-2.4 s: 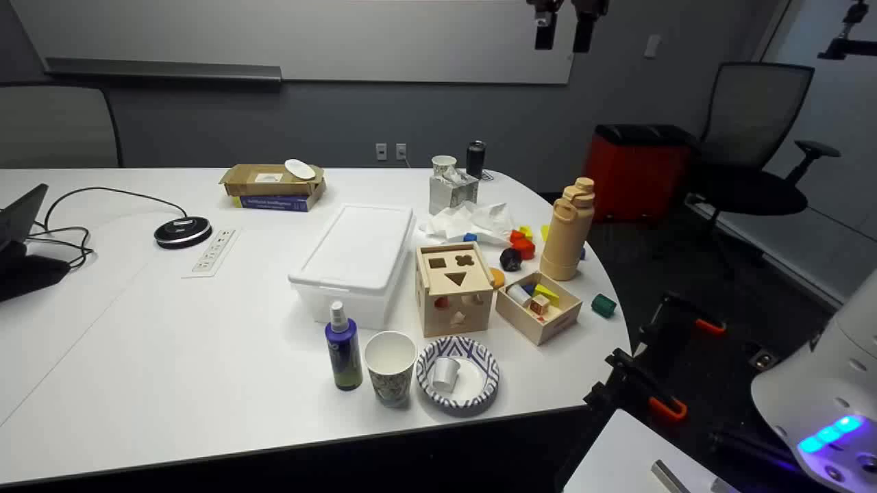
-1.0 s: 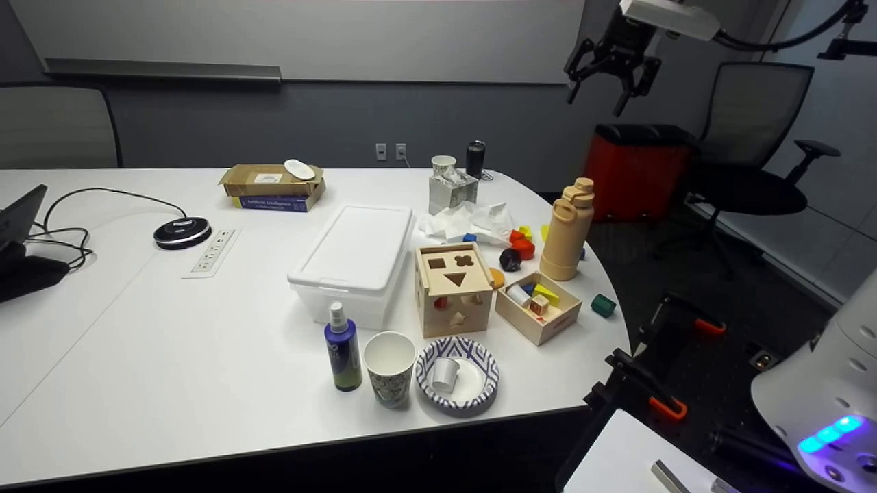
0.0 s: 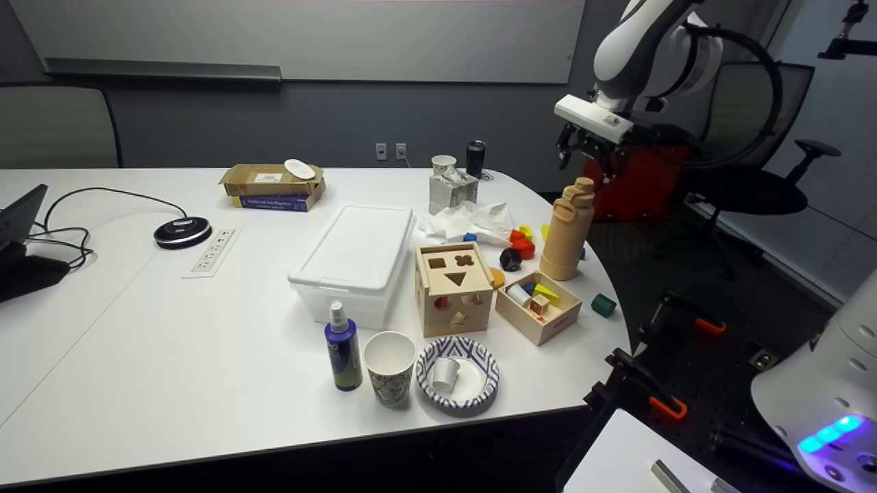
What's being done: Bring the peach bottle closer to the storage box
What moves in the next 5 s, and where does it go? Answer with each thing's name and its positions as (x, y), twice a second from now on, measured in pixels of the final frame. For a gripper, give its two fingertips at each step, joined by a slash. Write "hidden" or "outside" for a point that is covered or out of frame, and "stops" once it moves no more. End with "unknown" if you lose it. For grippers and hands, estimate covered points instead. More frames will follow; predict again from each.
gripper: (597, 188)/(564, 169) (592, 195)/(572, 175) (579, 206)/(572, 185) (576, 196)/(570, 178) (584, 186)/(568, 167) (588, 194)/(565, 176) (595, 202)/(569, 187) (600, 200)/(574, 185) (596, 203)/(570, 188) (593, 210)/(566, 195) (587, 206)/(566, 193)

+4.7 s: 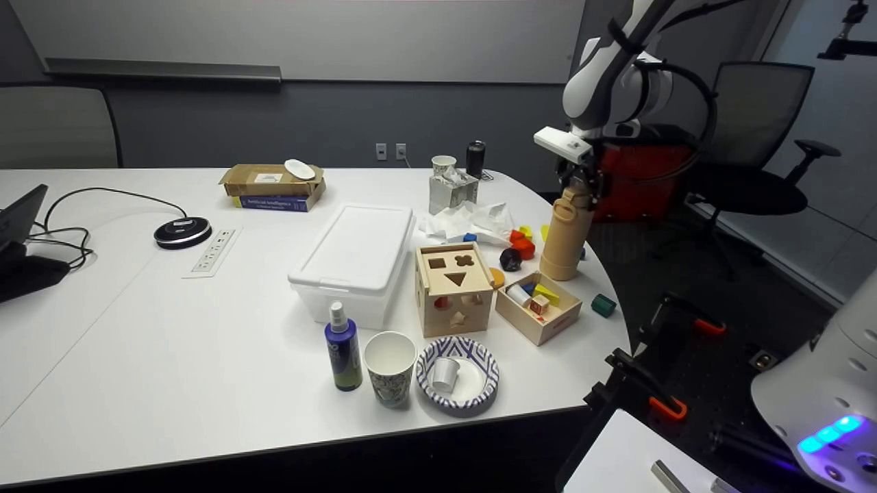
peach bottle: (567, 231) (566, 231) (562, 230) (535, 197) (497, 164) (463, 159) (445, 164) (426, 175) (415, 189) stops
gripper: (591, 209)/(565, 193) (587, 206)/(567, 194) (583, 205)/(562, 192) (556, 173)/(534, 159) (519, 137)/(497, 124) (484, 134)/(461, 123) (462, 139)/(440, 130) (442, 150)/(420, 141) (430, 164)/(407, 156) (431, 171)/(408, 163) (429, 156)/(401, 144)

